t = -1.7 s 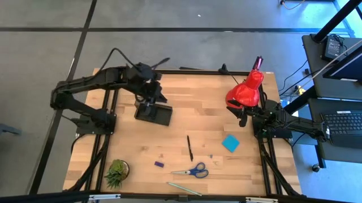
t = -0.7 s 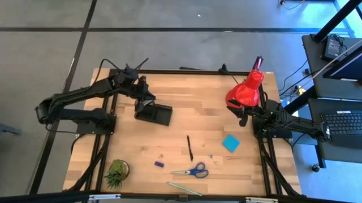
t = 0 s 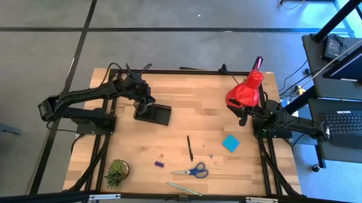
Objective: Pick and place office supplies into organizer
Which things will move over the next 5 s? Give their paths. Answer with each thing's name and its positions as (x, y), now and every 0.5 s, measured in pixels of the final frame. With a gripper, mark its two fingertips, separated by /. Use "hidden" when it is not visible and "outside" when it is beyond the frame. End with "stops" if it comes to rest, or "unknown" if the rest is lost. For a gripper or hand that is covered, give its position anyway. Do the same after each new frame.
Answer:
robot's left gripper: (155, 101)/(155, 101) (155, 99)/(155, 100) (155, 102)/(156, 103) (156, 103)/(156, 104) (156, 100)/(157, 105) (160, 98)/(159, 105) (168, 125)/(165, 131) (175, 139)/(172, 144) (176, 136)/(174, 141) (176, 136)/(173, 140) (173, 137)/(170, 141)
robot's right gripper: (227, 106)/(228, 100) (227, 106)/(228, 100) (227, 106)/(228, 100) (227, 106)/(228, 100) (227, 106)/(228, 100) (227, 106)/(228, 100) (227, 106)/(228, 100) (227, 108)/(228, 102) (225, 114)/(225, 107) (211, 124)/(211, 117) (201, 134)/(202, 126)

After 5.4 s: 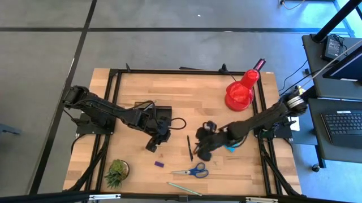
robot's left gripper: (169, 137)/(167, 141) (166, 136)/(164, 141) (166, 136)/(164, 141) (165, 136)/(164, 141) (164, 136)/(162, 141) (163, 136)/(161, 140) (159, 135)/(157, 140) stops
robot's right gripper: (195, 146)/(197, 140) (193, 163)/(194, 157) (190, 161)/(194, 154) (184, 169)/(187, 159) (187, 159)/(194, 151) (187, 160)/(195, 153) (186, 160)/(194, 154) (187, 161)/(195, 154) (189, 161)/(196, 155) (193, 161)/(197, 157) (195, 159)/(196, 158)

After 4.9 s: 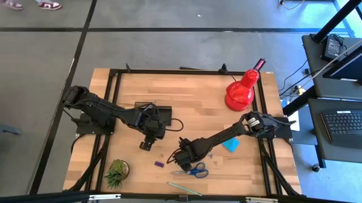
black pen: hidden hidden hidden hidden (163, 129) (159, 128) (155, 129) (155, 129) (156, 131) (159, 134) (156, 125)
robot's left gripper: (159, 135)/(157, 140) (158, 135)/(156, 139) (161, 132)/(158, 137) (159, 133)/(157, 137) (160, 130)/(158, 134) (160, 129)/(158, 133) (160, 127)/(159, 131) (159, 129)/(159, 130) (159, 131)/(159, 131) (158, 133)/(158, 134) (154, 123)/(154, 125)
robot's right gripper: (194, 159)/(195, 158) (195, 156)/(196, 154) (202, 150)/(203, 149) (196, 142)/(197, 141) (179, 138)/(180, 137) (169, 137)/(170, 135) (164, 138)/(165, 136) (164, 138)/(165, 137) (164, 139)/(165, 137) (170, 128)/(174, 120) (181, 139)/(182, 129)

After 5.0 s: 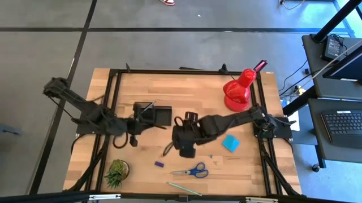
black pen: (156, 125) (146, 112) (145, 112) (151, 101) (152, 100) (151, 103) (150, 105) (148, 106) (146, 108) stops
robot's left gripper: (154, 123)/(154, 125) (147, 111)/(147, 113) (146, 110)/(146, 112) (152, 98)/(152, 100) (153, 98)/(153, 99) (152, 103)/(152, 104) (150, 104)/(150, 105) (150, 104)/(151, 106) (150, 104)/(151, 106) (152, 104)/(152, 107) (154, 112)/(154, 117)
robot's right gripper: (181, 139)/(182, 129) (173, 150)/(172, 140) (175, 146)/(174, 135) (197, 142)/(195, 132) (204, 139)/(202, 129) stops

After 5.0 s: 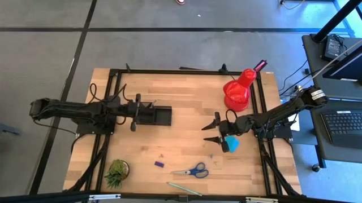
blue-handled scissors: (193, 171) (193, 171) (193, 171) (193, 171) (193, 171) (193, 171) (193, 171) (193, 171) (193, 171) (193, 170) (191, 159)
robot's left gripper: (154, 112)/(154, 117) (165, 129)/(164, 135) (179, 148)/(177, 154) (177, 155)/(175, 160) (177, 152)/(175, 158) (175, 151)/(173, 157) stops
robot's right gripper: (203, 140)/(202, 131) (204, 140)/(202, 131) (206, 146)/(204, 138) (208, 156)/(206, 147) (206, 170)/(205, 161) (203, 178)/(201, 168) (202, 176)/(199, 167) (203, 174)/(201, 167) (203, 174)/(201, 168) (203, 172)/(202, 168) (203, 169)/(203, 165)

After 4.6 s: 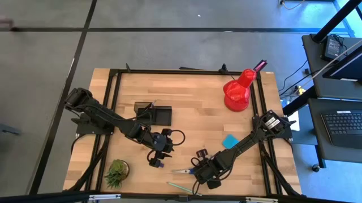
blue-handled scissors: (193, 170) (190, 156) (188, 142) (175, 133) (173, 133) (172, 135) (172, 137) (170, 133) (164, 122) (154, 101) (153, 100)
robot's left gripper: (174, 151)/(172, 156) (174, 151)/(172, 156) (176, 142)/(175, 147) (177, 134)/(175, 137) (177, 133)/(176, 137) (176, 134)/(176, 136) (176, 137)/(176, 138) (175, 138)/(175, 140) (164, 119)/(164, 120) (154, 101)/(154, 102) (153, 98)/(154, 100)
robot's right gripper: (203, 171)/(202, 168) (202, 168)/(201, 164) (197, 150)/(198, 147) (185, 143)/(186, 140) (182, 143)/(183, 140) (182, 144)/(183, 141) (182, 149)/(184, 140) (191, 140)/(194, 129) (201, 142)/(204, 131) stops

